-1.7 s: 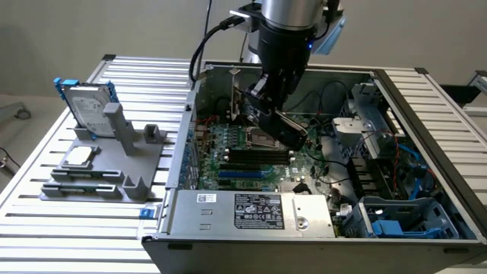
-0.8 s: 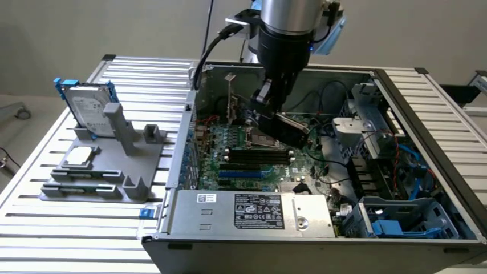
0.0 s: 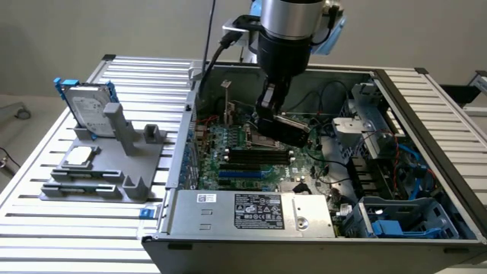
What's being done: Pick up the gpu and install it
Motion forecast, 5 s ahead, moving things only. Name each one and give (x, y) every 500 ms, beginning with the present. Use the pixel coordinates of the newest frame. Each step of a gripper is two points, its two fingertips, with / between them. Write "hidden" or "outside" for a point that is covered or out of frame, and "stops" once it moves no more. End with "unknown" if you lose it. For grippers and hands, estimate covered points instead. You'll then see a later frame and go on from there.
graphics card with black cooler: (267, 124) (267, 126) (267, 127) (267, 128) (266, 129) (265, 132) (262, 135) (259, 139) (256, 143) (253, 146) (251, 147)
gripper: (271, 120)/(268, 126) (270, 121)/(268, 127) (269, 122)/(268, 128) (269, 122)/(268, 129) (267, 125)/(267, 132) (266, 127)/(266, 134) (265, 129)/(266, 135) (259, 134)/(260, 141) (257, 139)/(257, 146) (254, 141)/(254, 148) (253, 142)/(253, 149)

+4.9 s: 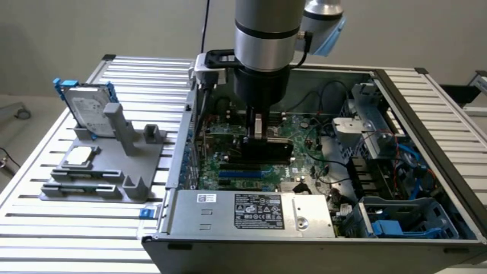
graphics card with black cooler: (251, 147) (249, 149) (247, 151) (245, 153) (243, 155) (243, 157) (242, 159) (242, 160) stops
gripper: (253, 141)/(253, 148) (252, 143)/(252, 150) (248, 146)/(248, 153) (246, 148)/(246, 155) (245, 150)/(245, 157) (245, 152)/(245, 159) (245, 153)/(245, 160) (245, 155)/(245, 162) stops

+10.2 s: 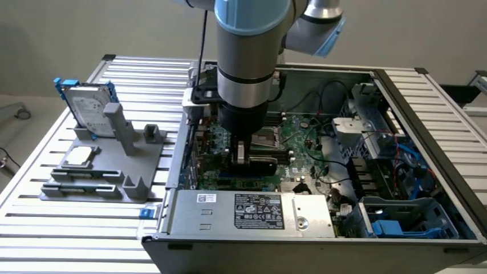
gripper: (238, 160)/(238, 167) (238, 156)/(238, 170) (238, 151)/(238, 167) (238, 146)/(238, 161) (238, 142)/(239, 157) (238, 145)/(239, 152) stops

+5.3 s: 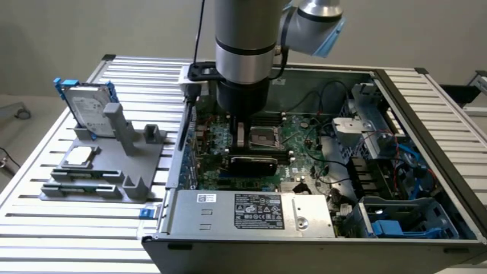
gripper: (238, 150)/(238, 150) (237, 152)/(237, 152) (237, 152)/(237, 152) (237, 153)/(237, 154) (237, 154)/(237, 154) (237, 154)/(237, 155) (237, 155)/(237, 155) (237, 154)/(237, 154) (235, 149)/(235, 149) (226, 147)/(226, 147) (218, 146)/(218, 146)

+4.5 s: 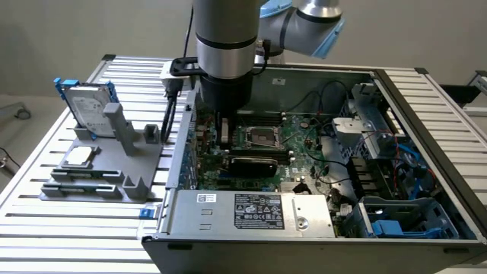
gripper: (226, 147)/(226, 147) (218, 146)/(218, 146) (212, 145)/(212, 145) (209, 144)/(209, 144) (206, 143)/(206, 143) (205, 141)/(205, 142) (204, 143)/(204, 143) stops

